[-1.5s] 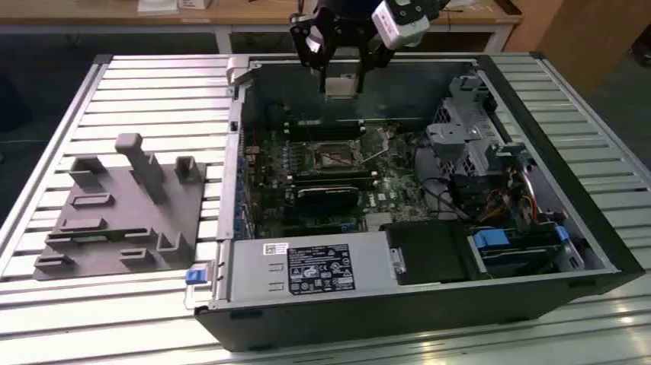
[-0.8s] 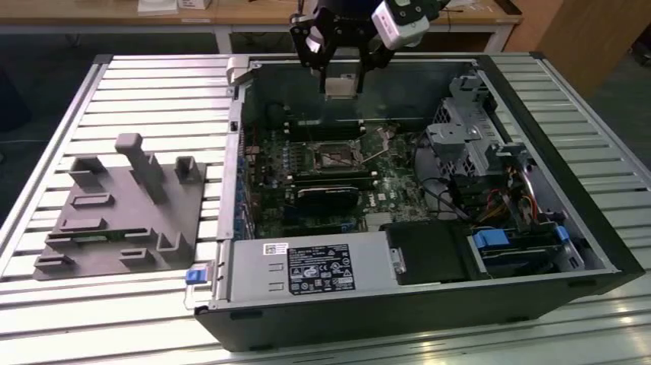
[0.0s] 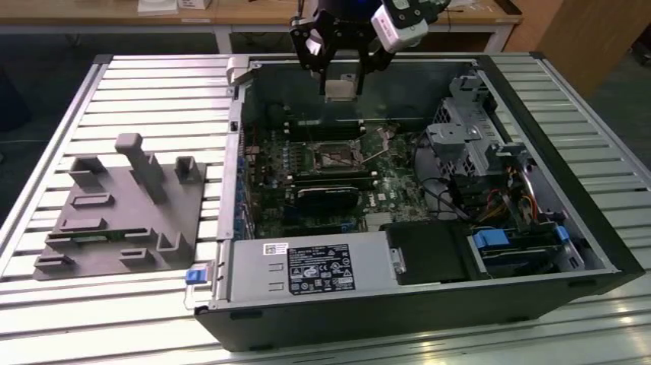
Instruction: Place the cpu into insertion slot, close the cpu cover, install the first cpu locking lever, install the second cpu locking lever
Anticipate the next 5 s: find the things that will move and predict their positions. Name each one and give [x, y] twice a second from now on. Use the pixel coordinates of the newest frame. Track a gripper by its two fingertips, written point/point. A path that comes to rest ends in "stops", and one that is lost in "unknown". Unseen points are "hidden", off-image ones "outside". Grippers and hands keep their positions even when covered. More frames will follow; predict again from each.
silver square CPU: [340, 89] [340, 90] [340, 91] [340, 93] [340, 94] [340, 95] [340, 97] [340, 98] stops

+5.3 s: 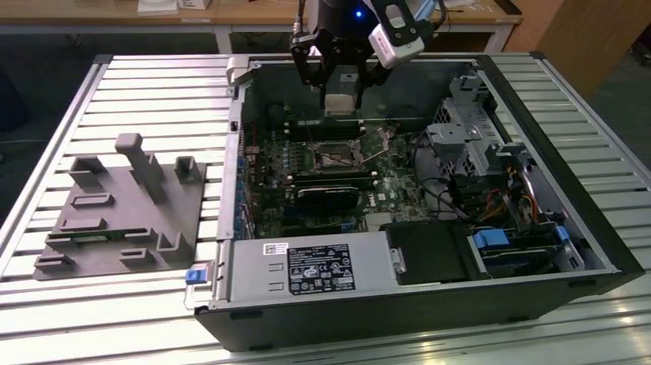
silver square CPU: [340, 103] [339, 105] [339, 108] [339, 113] [339, 117] [339, 119] [339, 122] [339, 124] [339, 126] stops
gripper: [354, 116]/[325, 117] [353, 118]/[325, 118] [353, 121]/[325, 122] [353, 126]/[325, 126] [353, 129]/[325, 130] [353, 132]/[326, 133] [353, 133]/[325, 135] [352, 135]/[325, 136] [351, 136]/[325, 137] stops

